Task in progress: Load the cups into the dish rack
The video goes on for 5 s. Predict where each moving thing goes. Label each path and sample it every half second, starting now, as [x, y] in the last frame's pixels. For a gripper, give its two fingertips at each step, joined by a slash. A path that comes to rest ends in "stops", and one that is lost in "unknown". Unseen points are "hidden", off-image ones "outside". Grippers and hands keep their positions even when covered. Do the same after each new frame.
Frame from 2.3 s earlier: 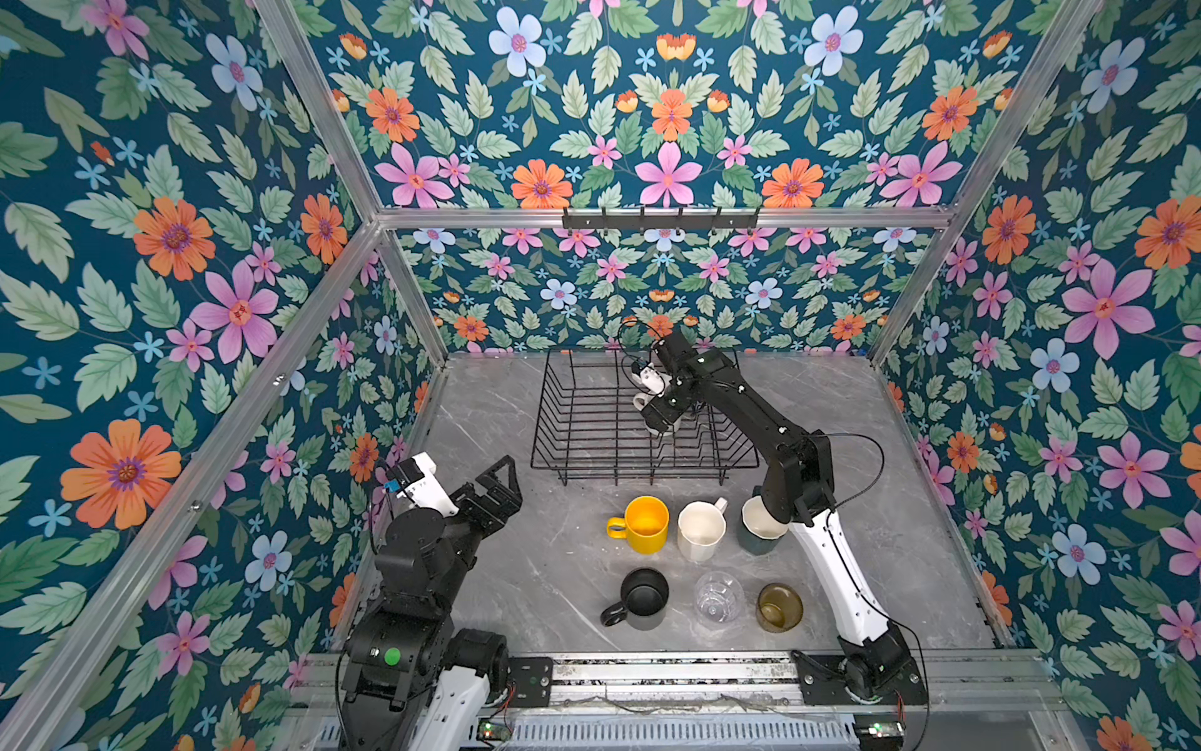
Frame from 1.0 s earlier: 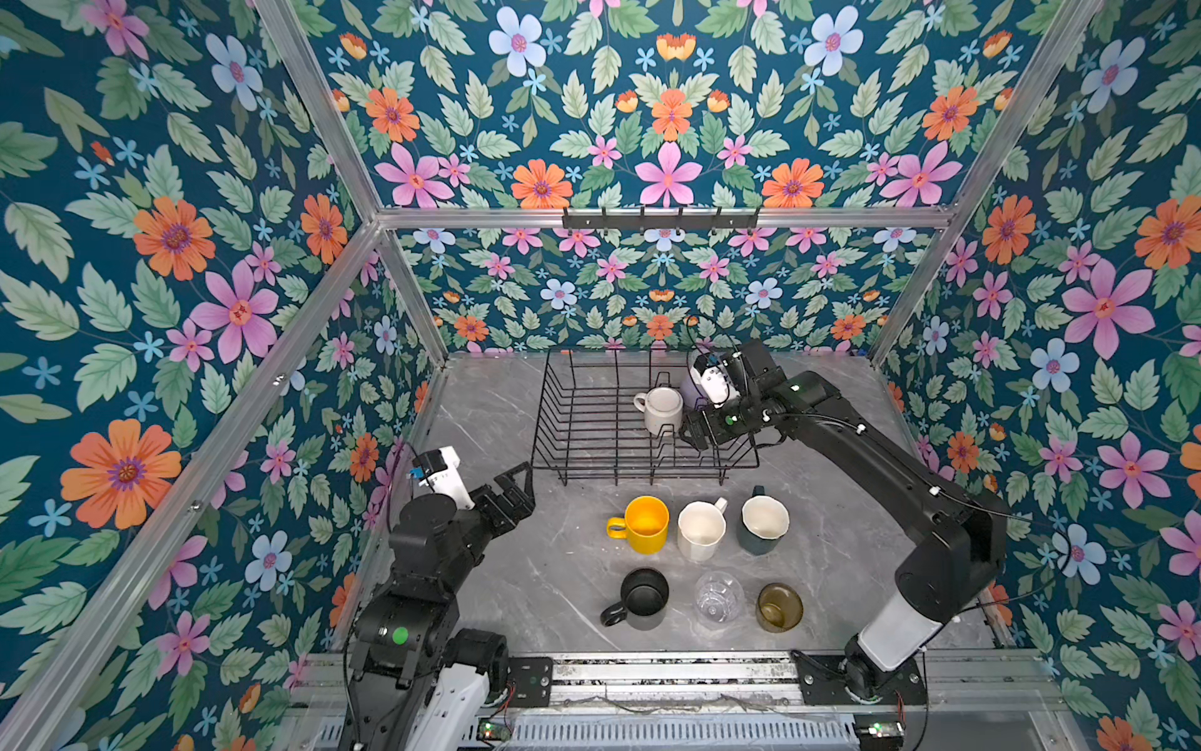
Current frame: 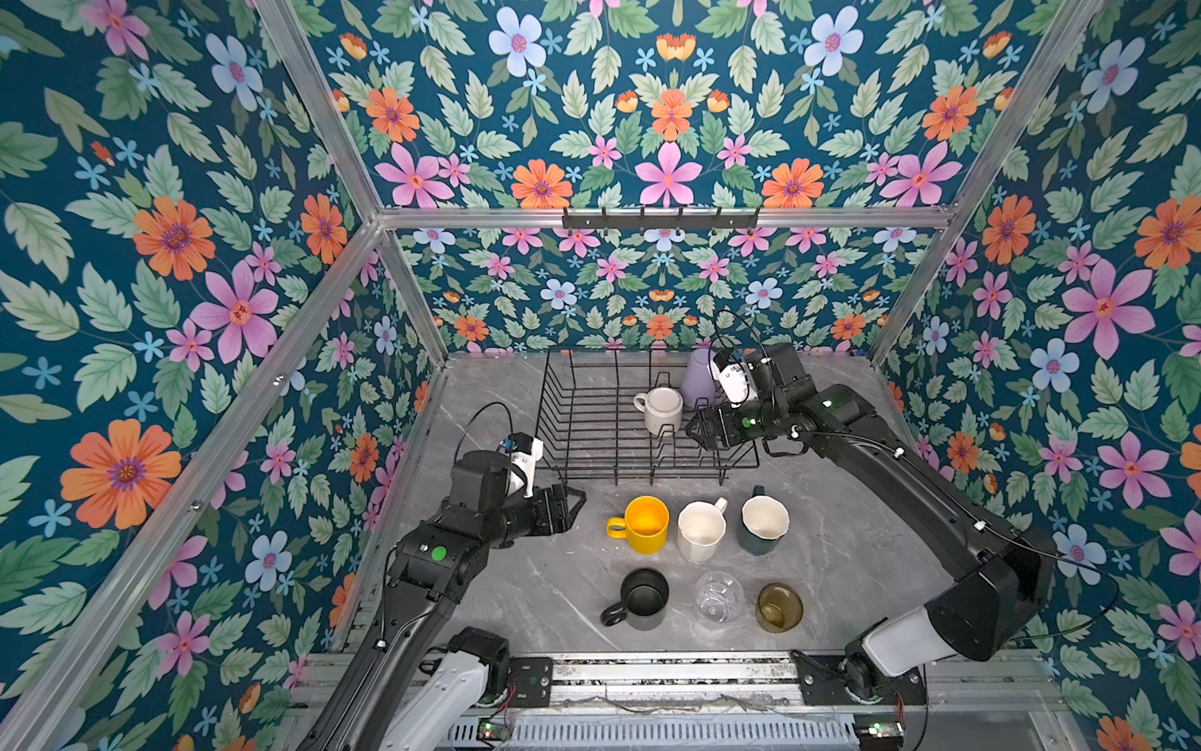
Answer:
yellow mug: [644, 524] [644, 524] [644, 524] [644, 524] [643, 524] [643, 525] [642, 526] [622, 515] [597, 501] [607, 478] [622, 461]
robot's left gripper: [556, 499]/[586, 497] [586, 501]/[615, 504] [608, 503]/[635, 509] [617, 506]/[640, 511] [620, 510]/[641, 515] [618, 514]/[637, 517] [623, 518]/[633, 520] [618, 524]/[621, 524] [574, 500]/[578, 500] [577, 479]/[580, 479] [609, 462]/[611, 462]
robot's right gripper: [688, 430]/[726, 419] [689, 433]/[727, 422] [696, 438]/[735, 426] [701, 438]/[741, 427] [702, 440]/[741, 429] [702, 442]/[741, 430] [702, 443]/[740, 432] [701, 443]/[739, 432] [693, 434]/[730, 424] [674, 430]/[698, 420] [669, 436]/[678, 418]

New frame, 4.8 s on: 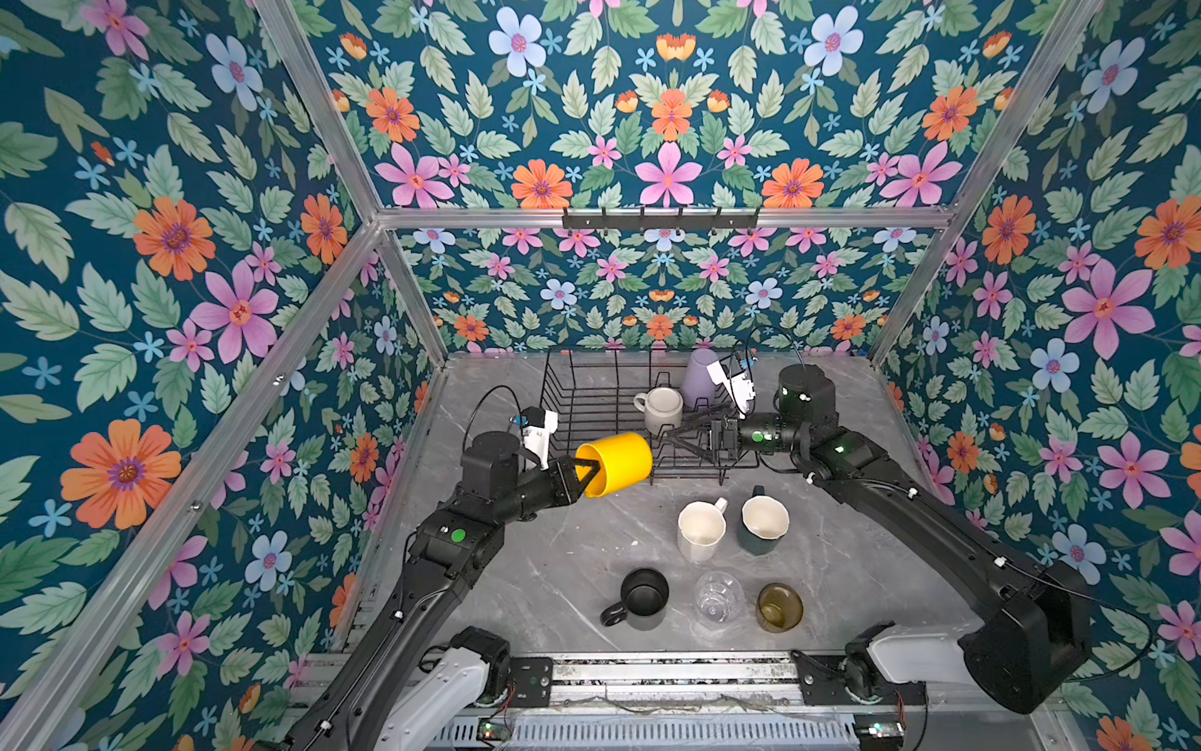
yellow mug: [614, 464] [634, 456] [636, 458] [638, 458] [638, 460] [646, 451] [666, 429] [684, 418] [702, 415] [719, 411] [723, 412]
robot's left gripper: [597, 465]/[599, 465] [620, 457]/[621, 456] [625, 457]/[626, 457] [626, 458]/[627, 457] [628, 459]/[629, 459] [628, 458]/[629, 458] [620, 455]/[628, 450] [582, 452]/[608, 445] [515, 466]/[560, 455] [479, 487]/[527, 471] [475, 490]/[524, 473]
robot's right gripper: [669, 434]/[684, 421] [670, 439]/[671, 414] [648, 454]/[645, 424] [633, 468]/[628, 440] [633, 471]/[626, 448] [631, 467]/[624, 445] [645, 438]/[645, 423] [694, 411]/[717, 403] [719, 411]/[754, 404] [713, 409]/[748, 400] [706, 416]/[739, 404]

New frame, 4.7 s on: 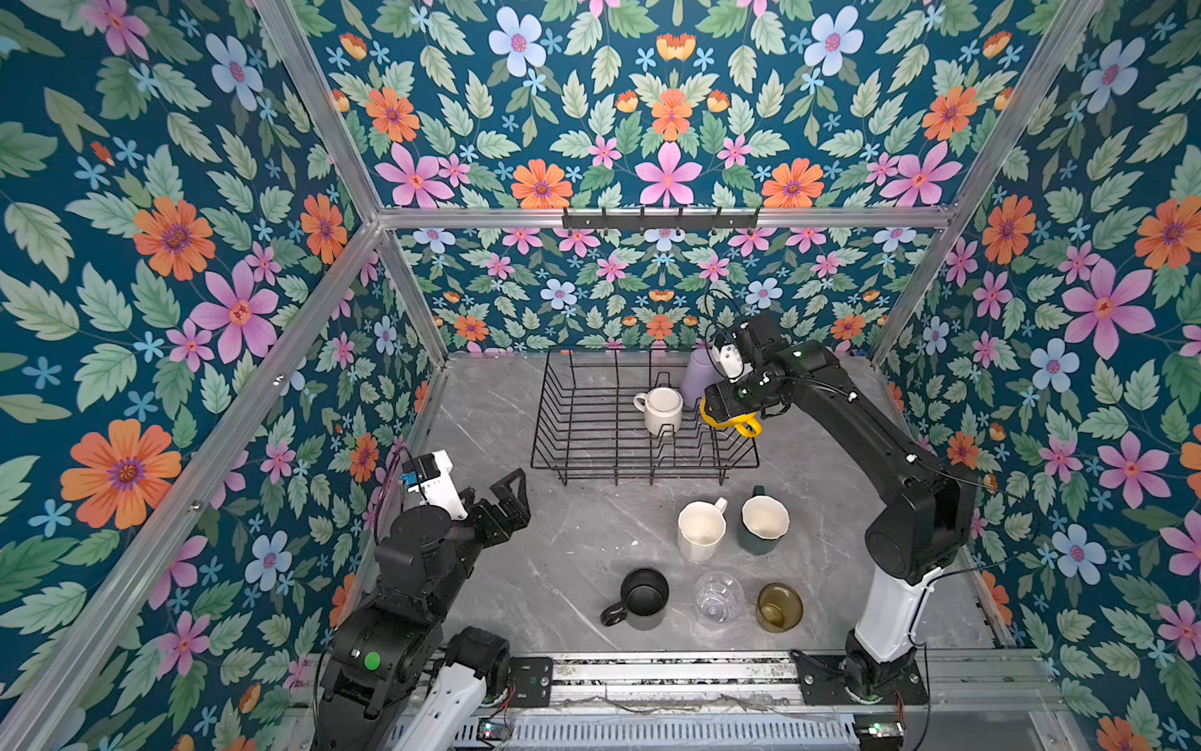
yellow mug: [726, 409] [721, 414] [716, 420] [712, 426] [710, 432] stops
robot's left gripper: [476, 490]/[525, 473] [475, 491]/[524, 473] [476, 490]/[525, 472] [478, 490]/[527, 472] [479, 488]/[529, 471] [480, 488]/[529, 471] [481, 489]/[530, 472] [480, 490]/[530, 472] [480, 490]/[529, 473] [486, 491]/[533, 476] [550, 504]/[582, 499]
robot's right gripper: [710, 410]/[744, 399] [702, 416]/[735, 403] [700, 418]/[731, 405] [696, 428]/[727, 414] [694, 434]/[724, 420] [693, 435]/[722, 422] [692, 436]/[722, 422] [689, 436]/[723, 421] [690, 421]/[727, 406] [694, 417]/[732, 410] [696, 418]/[735, 414]

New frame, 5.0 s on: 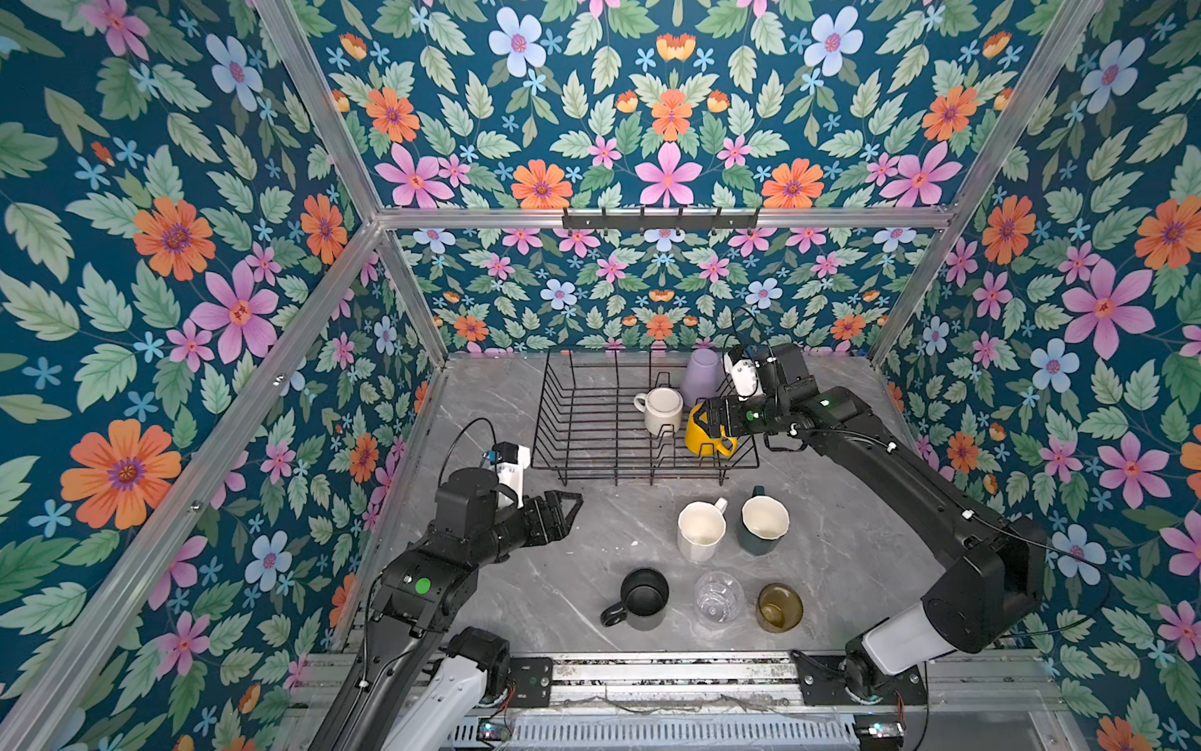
black mug: [642, 595] [642, 595] [642, 595] [642, 595] [642, 595] [642, 595] [642, 595] [633, 587] [620, 532] [618, 483] [624, 460]
robot's left gripper: [550, 504]/[582, 499] [577, 528]/[607, 529] [599, 564]/[632, 571] [605, 577]/[636, 586] [608, 586]/[635, 593] [608, 586]/[631, 592] [614, 582]/[628, 586] [615, 581]/[617, 581] [588, 524]/[591, 524] [598, 480]/[600, 480] [605, 459]/[606, 459]
robot's right gripper: [696, 418]/[735, 414] [693, 417]/[731, 414] [693, 416]/[731, 413] [694, 420]/[731, 417] [694, 422]/[732, 419] [695, 424]/[733, 420] [695, 425]/[734, 420] [696, 425]/[735, 421] [697, 418]/[734, 416] [687, 414]/[710, 414] [698, 404]/[704, 406]

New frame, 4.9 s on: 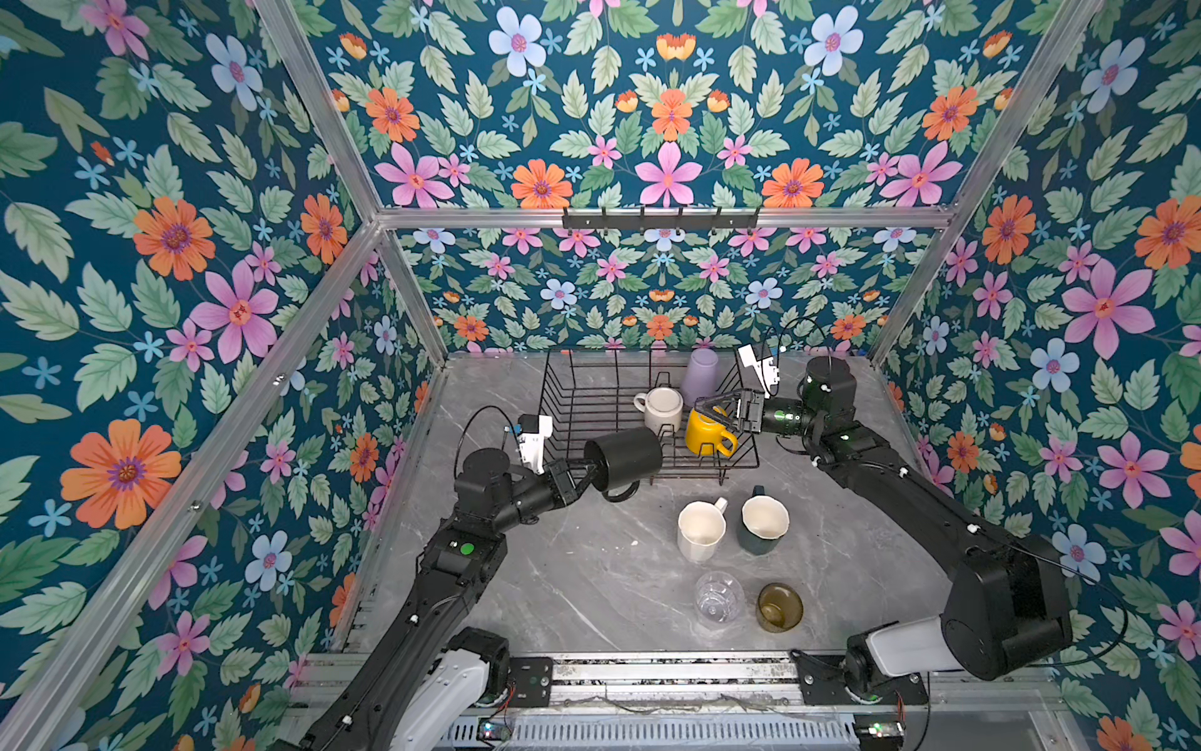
black mug: [623, 460] [625, 458] [628, 455] [631, 454] [634, 454] [634, 454] [634, 454] [633, 453] [632, 452] [635, 448] [653, 429]
robot's right gripper: [697, 404]/[705, 407] [683, 419]/[685, 412] [668, 439]/[666, 418] [664, 443]/[660, 418] [679, 427]/[680, 406] [683, 432]/[682, 407] [656, 447]/[653, 418] [635, 459]/[632, 431] [632, 460]/[627, 440] [632, 459]/[628, 439] [650, 435]/[655, 422]

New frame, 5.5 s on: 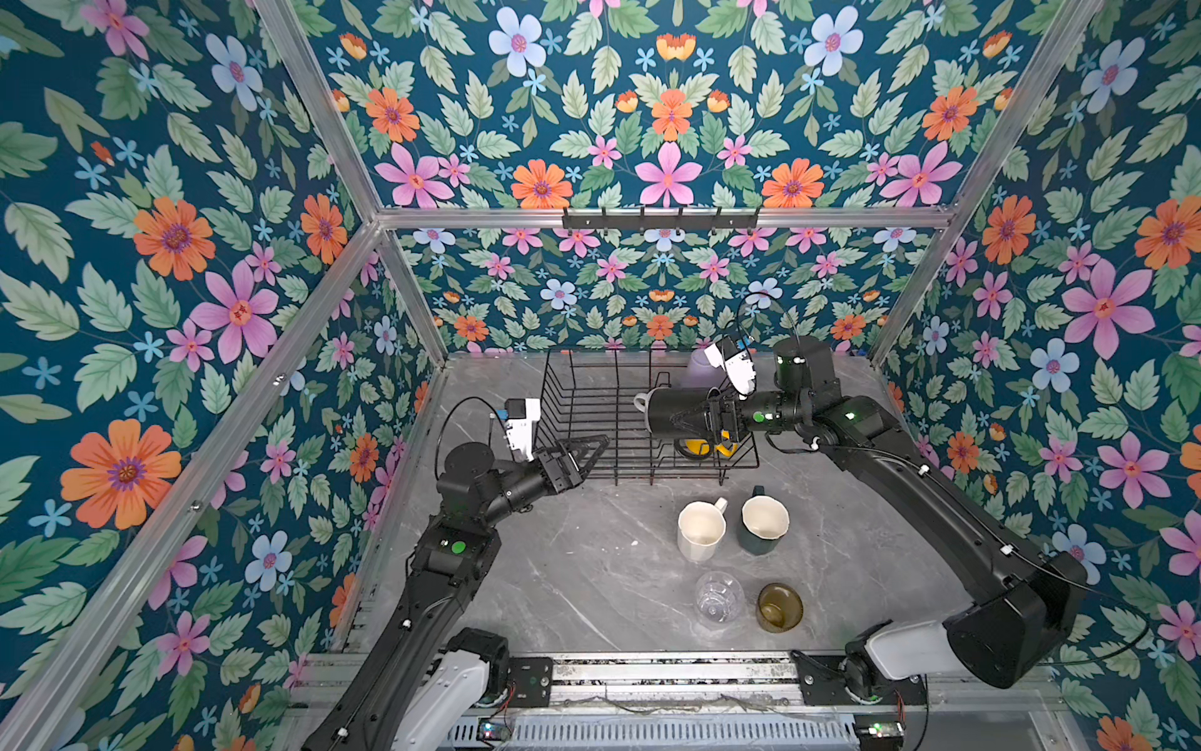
black mug: [679, 415] [689, 419] [679, 425] [674, 431] [672, 433] [672, 436] stops
robot's left gripper: [586, 445]/[606, 439] [528, 451]/[564, 439] [492, 466]/[533, 449] stops
robot's right gripper: [676, 418]/[696, 406] [681, 422]/[711, 408] [669, 434]/[695, 412] [670, 442]/[692, 417] [665, 440]/[685, 414] [668, 446]/[686, 419] stops

